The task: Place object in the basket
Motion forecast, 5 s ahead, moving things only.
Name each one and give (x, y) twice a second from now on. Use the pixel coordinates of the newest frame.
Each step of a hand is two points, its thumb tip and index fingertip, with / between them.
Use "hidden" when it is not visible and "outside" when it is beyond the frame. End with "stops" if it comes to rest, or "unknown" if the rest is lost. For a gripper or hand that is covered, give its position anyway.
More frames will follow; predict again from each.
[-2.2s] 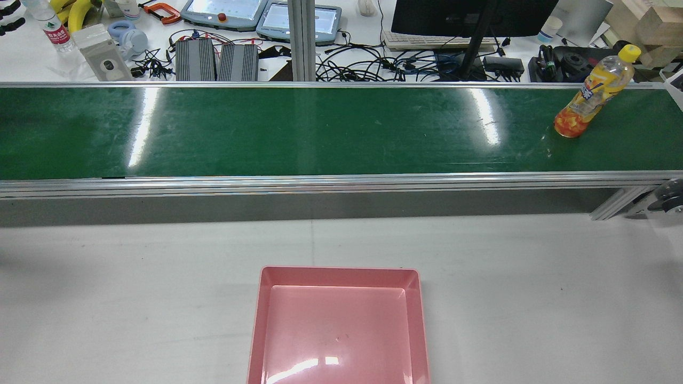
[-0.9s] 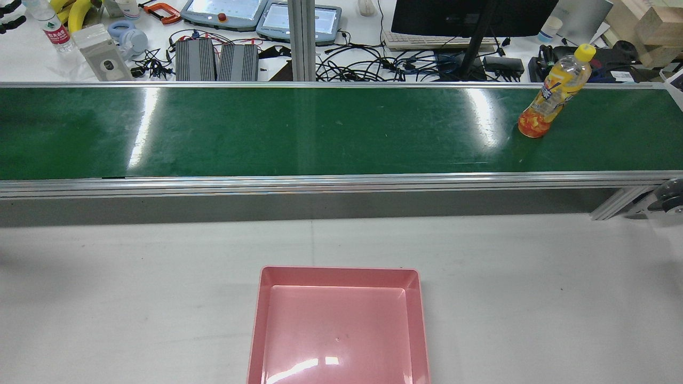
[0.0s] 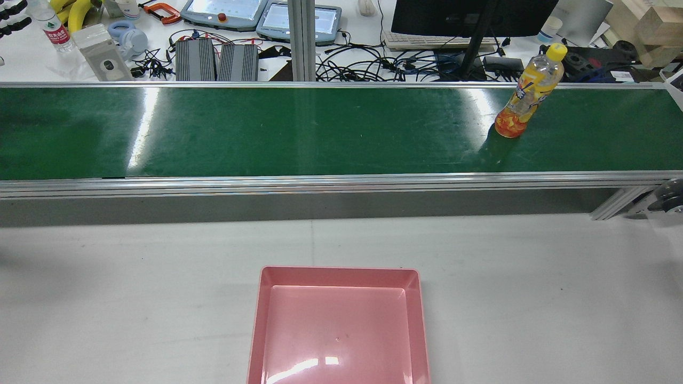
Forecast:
yellow-capped drink bottle: (529, 92) (515, 92) (500, 92) (485, 92) (469, 92) (454, 92) (437, 92) (422, 91) (406, 91) (390, 91) (374, 91)

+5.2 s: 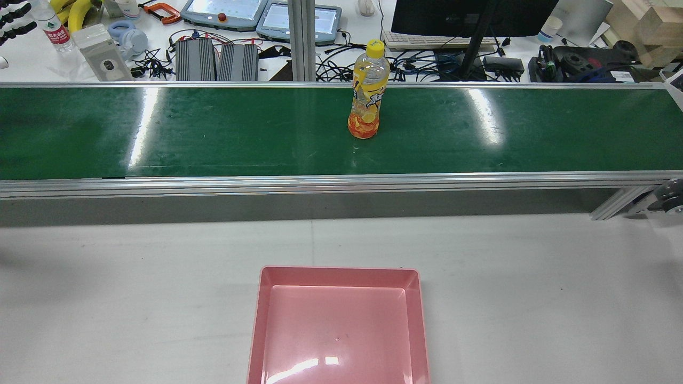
yellow-capped drink bottle: (368, 91) (352, 91) (337, 91) (319, 91) (303, 91) (287, 91) (270, 90) (253, 90) (236, 90) (221, 89) (213, 86)
left five-fingered robot hand: (7, 64)/(37, 25) (8, 64)/(37, 25) (9, 64)/(37, 25) (11, 68)/(38, 30) (27, 73)/(53, 38) (57, 73)/(82, 37) (124, 80)/(149, 46) (173, 93)/(197, 58) (199, 99)/(224, 63) (218, 99)/(237, 74) (230, 94)/(237, 93)

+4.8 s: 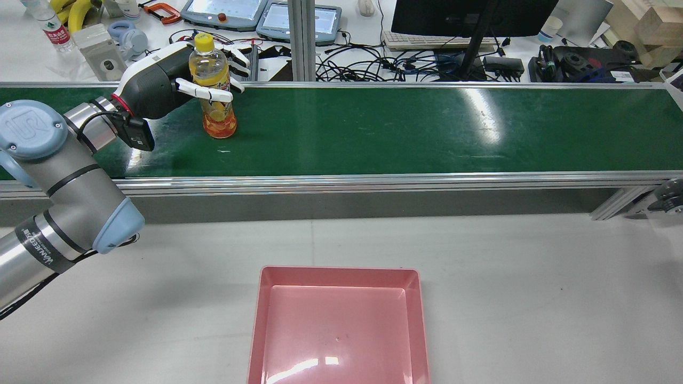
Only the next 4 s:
yellow-capped drink bottle: (212, 89) (214, 82) (264, 90) (331, 136) (382, 212) (402, 257) (399, 275) (390, 293) (369, 303)
left five-fingered robot hand: (232, 97)/(242, 90) (227, 89)/(228, 98) (275, 98)/(274, 111) (341, 148)/(339, 158) (393, 230)/(393, 235) (421, 285)/(434, 263) (405, 307)/(439, 247) (369, 323)/(425, 231) (369, 324)/(426, 231)

